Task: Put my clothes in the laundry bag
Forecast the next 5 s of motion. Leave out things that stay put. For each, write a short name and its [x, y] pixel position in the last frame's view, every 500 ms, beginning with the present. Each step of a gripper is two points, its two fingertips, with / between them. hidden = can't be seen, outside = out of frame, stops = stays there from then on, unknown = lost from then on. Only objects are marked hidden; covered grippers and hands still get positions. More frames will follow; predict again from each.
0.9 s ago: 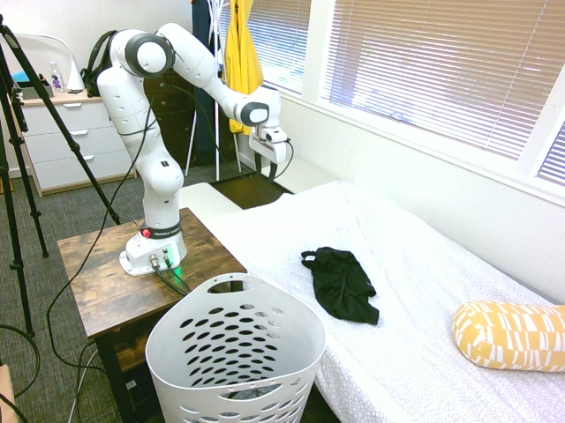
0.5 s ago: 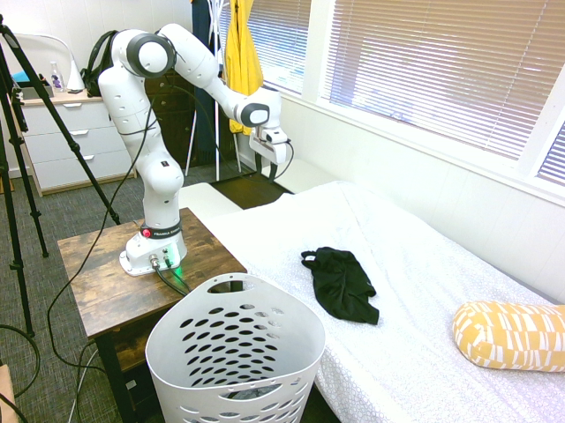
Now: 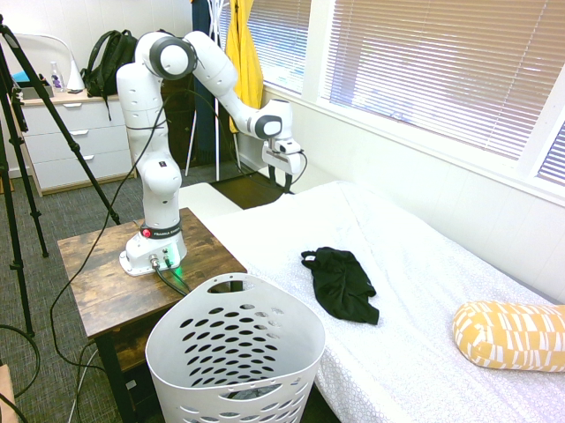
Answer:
gripper: [287, 191]/[275, 185] [309, 217]/[298, 210] [321, 233]/[308, 226] [326, 243]/[312, 236] [332, 251]/[318, 244] [329, 263]/[315, 256] [330, 262]/[316, 254] [329, 263]/[316, 255] [334, 260]/[323, 254] [332, 259]/[327, 256] [331, 250]/[330, 250]

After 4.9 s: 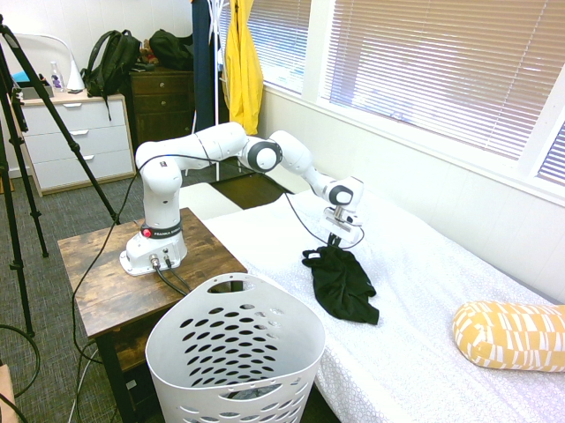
black garment: [342, 284] [339, 273] [338, 259] [327, 232] [314, 210] [274, 226] [244, 263] [247, 305] [247, 367] [247, 391] [247, 391]
gripper: [331, 254]/[330, 253] [330, 233]/[329, 233] [329, 192]/[329, 192] [332, 156]/[332, 155] [317, 135]/[317, 135] [269, 148]/[269, 148] [224, 216]/[224, 216] [222, 281]/[222, 281] [237, 327]/[238, 325] [250, 330]/[251, 321] [303, 266]/[295, 255]

